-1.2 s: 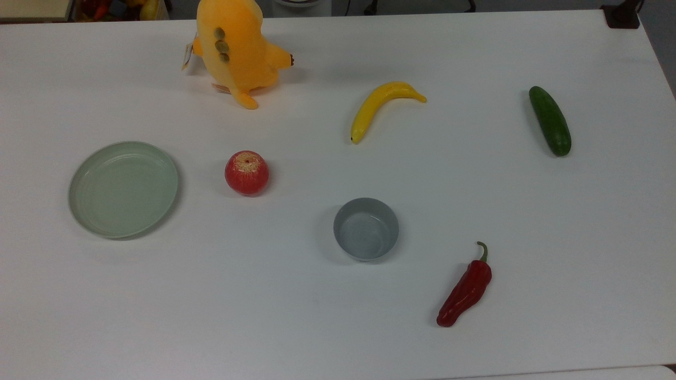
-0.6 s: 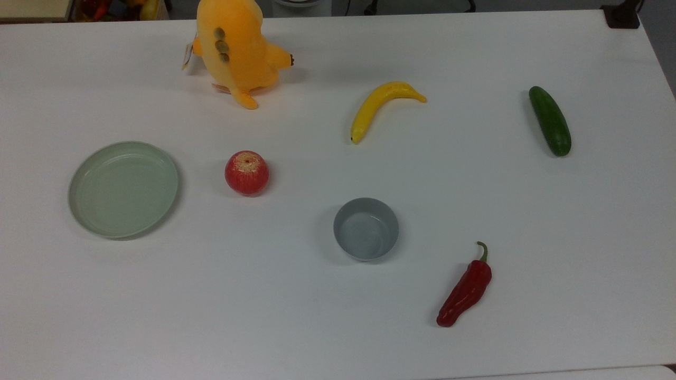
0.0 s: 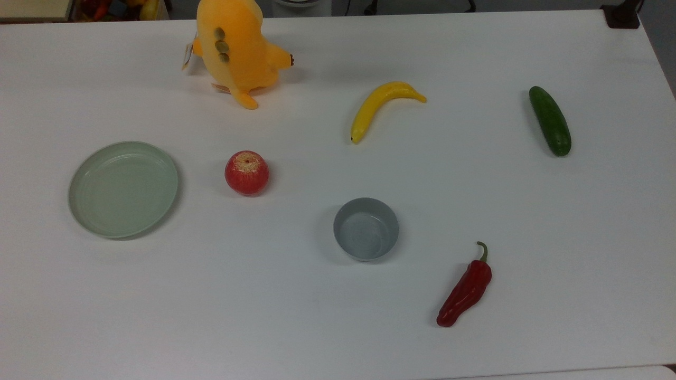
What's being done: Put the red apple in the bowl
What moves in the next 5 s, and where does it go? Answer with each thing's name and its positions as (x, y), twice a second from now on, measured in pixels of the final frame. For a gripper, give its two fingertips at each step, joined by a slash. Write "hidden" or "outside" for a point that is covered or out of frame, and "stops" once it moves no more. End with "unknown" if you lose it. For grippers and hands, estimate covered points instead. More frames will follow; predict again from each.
red apple: (247, 173) (247, 173) (247, 173) (247, 173) (247, 173) (247, 173) (247, 173) (250, 173) (250, 173) (248, 172) (243, 159)
gripper: outside outside outside outside (171, 51)/(231, 46) (179, 106)/(233, 101) (200, 143)/(249, 138) (221, 168)/(269, 163) (228, 179)/(273, 174) (228, 179)/(268, 174) (221, 174)/(262, 170)

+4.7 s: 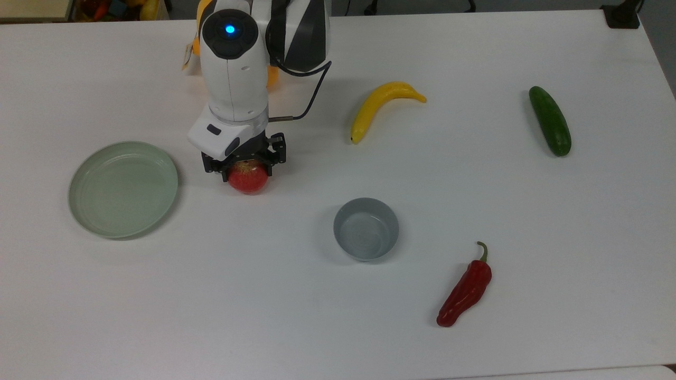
red apple: (247, 171) (239, 149) (241, 79) (292, 90) (330, 171) (350, 212) (366, 229) stops
gripper: (227, 179)/(267, 174) (215, 159)/(259, 155) (213, 80)/(264, 75) (265, 94)/(316, 90) (306, 178)/(355, 177) (327, 219)/(372, 217) (345, 235)/(388, 231) (345, 235)/(390, 231) (342, 234)/(393, 230) (329, 218)/(382, 215) (270, 78)/(330, 80)

